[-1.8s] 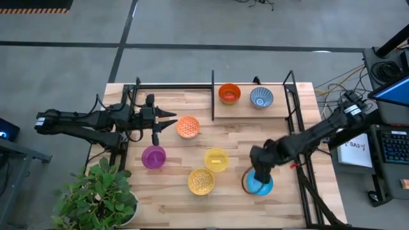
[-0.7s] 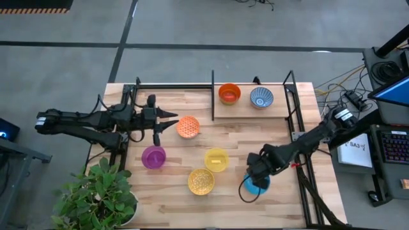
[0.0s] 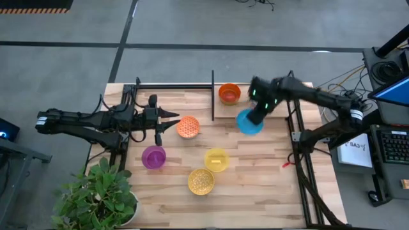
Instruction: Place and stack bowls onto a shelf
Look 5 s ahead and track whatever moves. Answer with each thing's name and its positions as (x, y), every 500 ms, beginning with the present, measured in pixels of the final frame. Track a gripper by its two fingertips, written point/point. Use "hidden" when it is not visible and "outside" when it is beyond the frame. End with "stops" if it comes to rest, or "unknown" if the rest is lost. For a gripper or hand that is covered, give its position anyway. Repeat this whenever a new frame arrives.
light blue bowl: (249, 121) (259, 104) (262, 97) (261, 96) (261, 95) stops
robot's right gripper: (257, 114)/(257, 114) (270, 93)/(270, 92) (269, 90)/(269, 90) (267, 88)/(268, 87) (264, 89)/(267, 86) (255, 109)/(256, 109) (260, 107)/(261, 107) (259, 106)/(259, 106) (245, 118)/(245, 118) (228, 133)/(228, 133) (221, 144)/(221, 143)

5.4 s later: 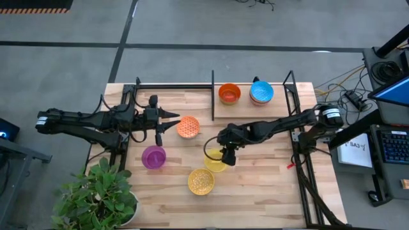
translucent yellow bowl: (216, 160) (217, 160) (219, 154) (224, 122) (229, 89) (229, 88) (229, 89) (229, 91) stops
robot's right gripper: (220, 151)/(221, 145) (219, 152)/(220, 148) (219, 146)/(219, 146) (230, 110)/(230, 110) (238, 78)/(238, 78) (236, 83)/(236, 83) (236, 83)/(236, 83) (236, 82)/(237, 81) (237, 79)/(237, 78) (238, 81)/(238, 81) (231, 91)/(231, 91)

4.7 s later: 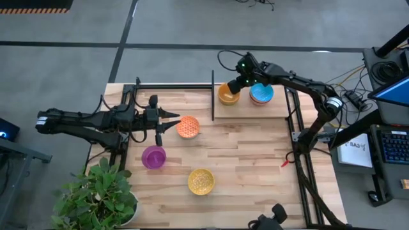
orange patterned bowl: (188, 127) (188, 127) (188, 127) (189, 127) (189, 126) (189, 126) (190, 127) (212, 121) (237, 101) (252, 90) (256, 86)
robot's left gripper: (180, 116)/(181, 120) (186, 123)/(187, 127) (204, 128)/(205, 132) (187, 135)/(187, 139) (190, 131)/(191, 138) (188, 135)/(188, 141) (188, 138)/(188, 138) (204, 138)/(204, 139) (241, 113)/(241, 113) (257, 100)/(257, 101) (258, 96)/(258, 97)
robot's right gripper: (237, 82)/(237, 82) (227, 108)/(227, 108) (231, 137)/(231, 137) (231, 137)/(231, 137) (233, 141)/(233, 141) (239, 144)/(239, 144) (242, 146)/(242, 146) (251, 155)/(251, 155) (257, 164)/(257, 164) (261, 169)/(261, 169) (265, 175)/(265, 175)

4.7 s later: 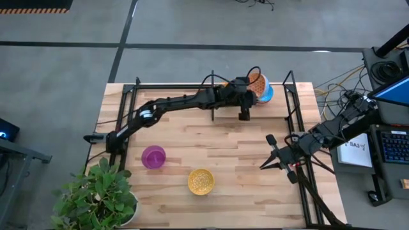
robot's left gripper: (258, 99)/(258, 100) (258, 97)/(258, 97) (259, 95)/(259, 96) (258, 94)/(258, 95) (258, 94)/(258, 95) (258, 94)/(258, 96) (259, 94)/(259, 97) (261, 92)/(261, 95) (256, 90)/(256, 94) (243, 94)/(243, 98) (234, 117)/(234, 119)
robot's right gripper: (261, 169)/(261, 169) (265, 175)/(265, 175) (265, 174)/(265, 174) (265, 174)/(265, 174) (265, 174)/(265, 174) (265, 174)/(265, 174) (265, 174)/(265, 174) (265, 174)/(265, 174) (258, 154)/(258, 154) (256, 125)/(256, 125) (251, 104)/(251, 104)

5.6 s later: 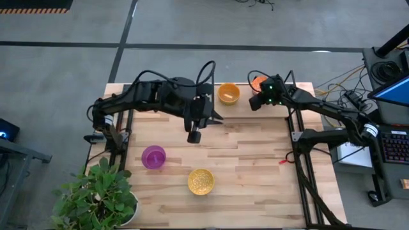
translucent purple bowl: (153, 157) (153, 157) (153, 157) (153, 157) (153, 157) (153, 157) (154, 157) (159, 151) (186, 132) (217, 106) (229, 88)
robot's left gripper: (222, 120)/(222, 122) (219, 121)/(219, 124) (218, 121)/(218, 123) (205, 132)/(205, 134) (173, 147)/(173, 148) (159, 153)/(164, 158) (164, 159)/(166, 162) (166, 160)/(166, 160) (186, 145)/(186, 145) (218, 120)/(218, 120) (227, 97)/(227, 97)
robot's right gripper: (255, 95)/(255, 95) (258, 92)/(258, 92) (257, 91)/(257, 91) (259, 88)/(259, 88) (259, 97)/(259, 97) (253, 105)/(253, 105) (252, 107)/(252, 107) (251, 113)/(251, 113) (250, 128)/(250, 128) (253, 141)/(253, 141) (256, 142)/(256, 142)

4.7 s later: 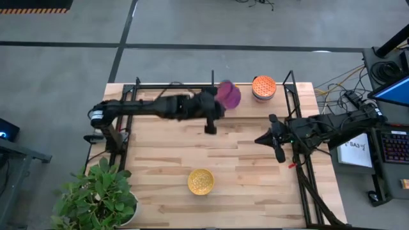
translucent purple bowl: (228, 95) (230, 83) (229, 84) (229, 85) (228, 87) (229, 90) stops
robot's left gripper: (225, 110)/(225, 110) (229, 95)/(229, 95) (228, 95)/(228, 95) (230, 99)/(230, 99) (229, 95)/(229, 95) (229, 94)/(230, 96) (231, 92)/(232, 95) (231, 93)/(232, 94) (233, 97)/(234, 99) (224, 123)/(224, 124) (205, 135)/(205, 137)
robot's right gripper: (255, 142)/(255, 142) (256, 142)/(256, 142) (256, 143)/(256, 143) (256, 143)/(256, 143) (256, 143)/(256, 143) (256, 143)/(256, 143) (256, 143)/(256, 143) (256, 143)/(256, 143) (256, 143)/(256, 143) (247, 146)/(247, 146) (232, 152)/(232, 152)

